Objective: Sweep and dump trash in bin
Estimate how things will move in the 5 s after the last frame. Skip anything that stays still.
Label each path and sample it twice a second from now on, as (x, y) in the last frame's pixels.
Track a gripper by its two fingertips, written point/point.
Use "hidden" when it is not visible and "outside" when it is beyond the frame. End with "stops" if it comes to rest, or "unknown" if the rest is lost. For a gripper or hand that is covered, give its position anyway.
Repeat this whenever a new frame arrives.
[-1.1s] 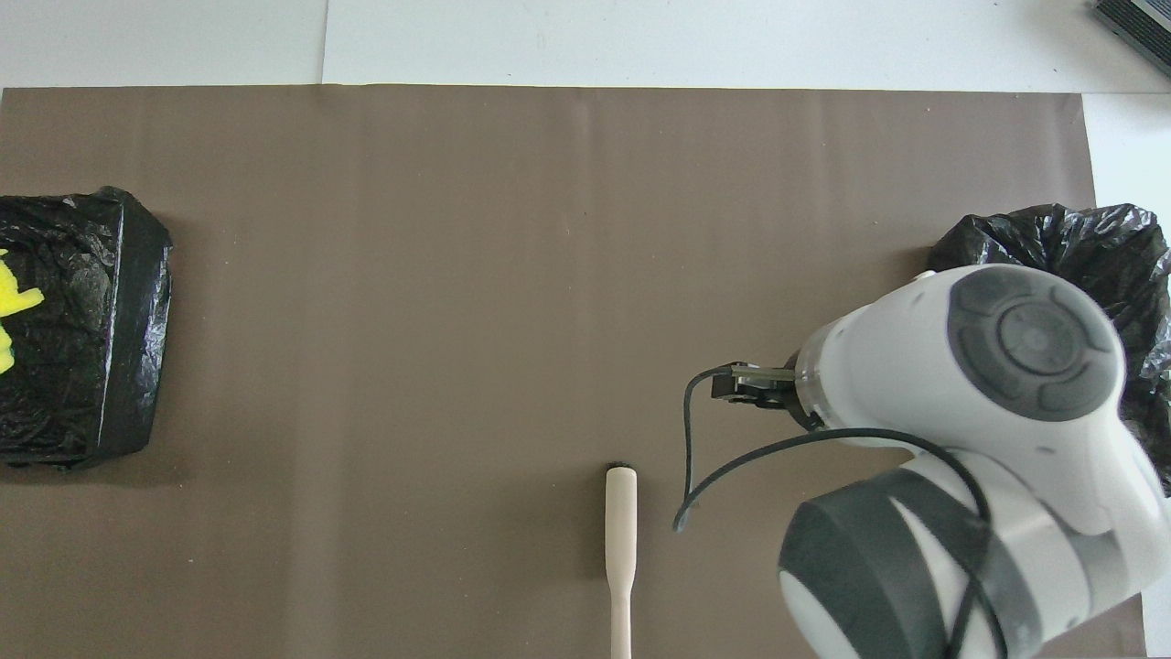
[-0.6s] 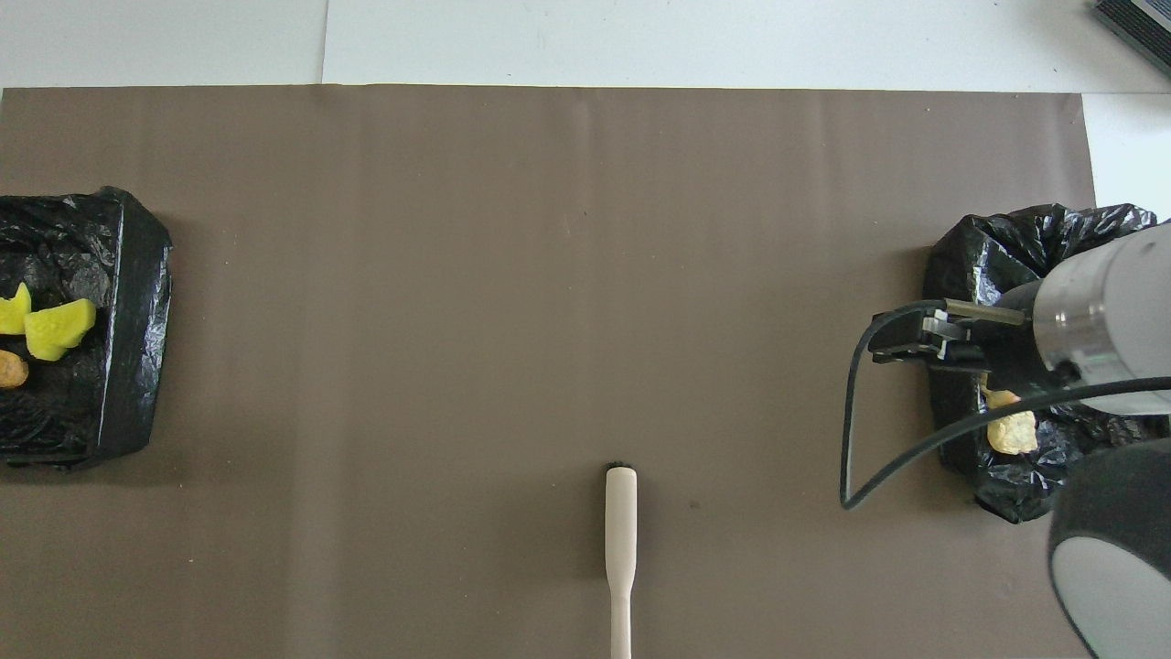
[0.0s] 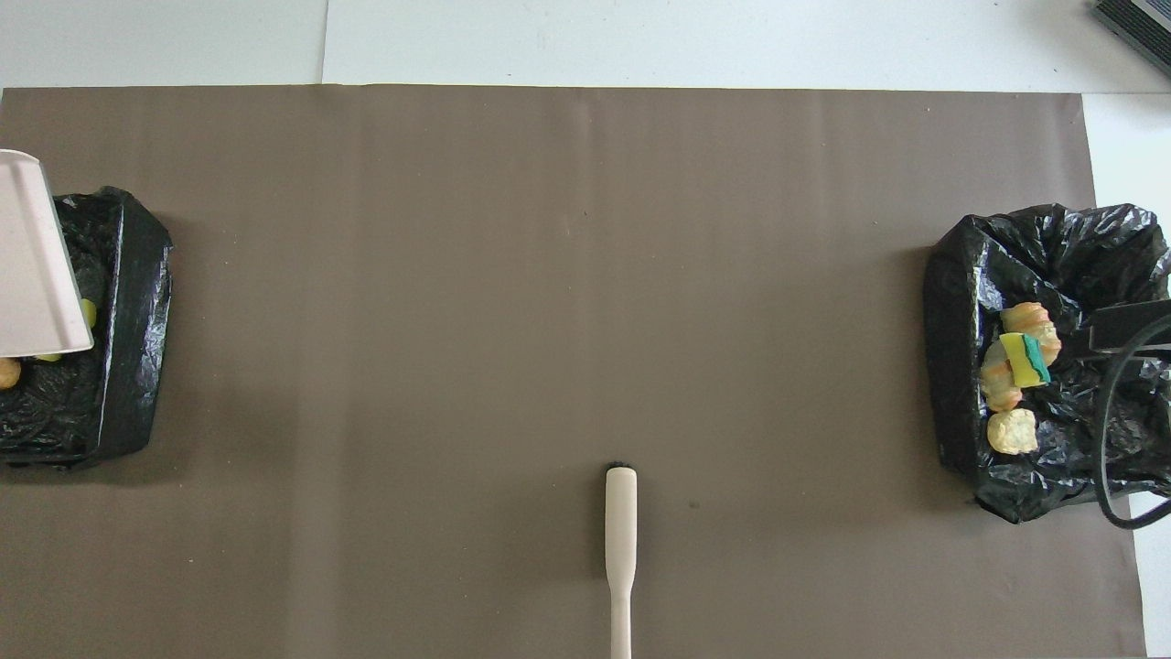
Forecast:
beige dustpan: (4, 260) (159, 215) (376, 223) (507, 254) (595, 277) (611, 283) stops
robot's left gripper: outside (44, 286)/(23, 261) (321, 311)/(296, 297) (535, 339)/(509, 335) (604, 355)/(580, 353) (621, 355)/(598, 354) (637, 335)/(572, 335) (536, 293)/(459, 286) (317, 300)/(221, 283) (105, 334)/outside (58, 314)/outside
robot's right gripper: outside/(1081, 343) outside/(1085, 362) outside/(1080, 368) stops

